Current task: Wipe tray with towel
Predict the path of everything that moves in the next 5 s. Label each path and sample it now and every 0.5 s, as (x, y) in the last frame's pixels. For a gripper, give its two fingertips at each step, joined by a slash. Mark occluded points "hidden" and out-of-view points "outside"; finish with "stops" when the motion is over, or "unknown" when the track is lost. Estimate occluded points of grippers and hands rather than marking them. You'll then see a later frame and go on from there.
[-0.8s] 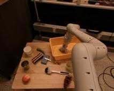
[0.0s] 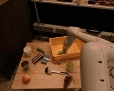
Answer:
gray towel: (62, 53) (69, 50) (64, 51) (60, 51) (64, 53) (69, 52) (69, 50) (61, 50) (61, 53) (62, 53) (66, 50)
robot's right gripper: (63, 50)/(64, 51) (69, 47)/(70, 47) (65, 45)/(66, 45) (61, 49)/(62, 49) (64, 52)/(65, 52) (72, 50)/(72, 50) (70, 46)/(70, 47) (62, 47)/(63, 47) (60, 51)/(61, 51) (66, 51)/(66, 52) (71, 47)/(71, 47)

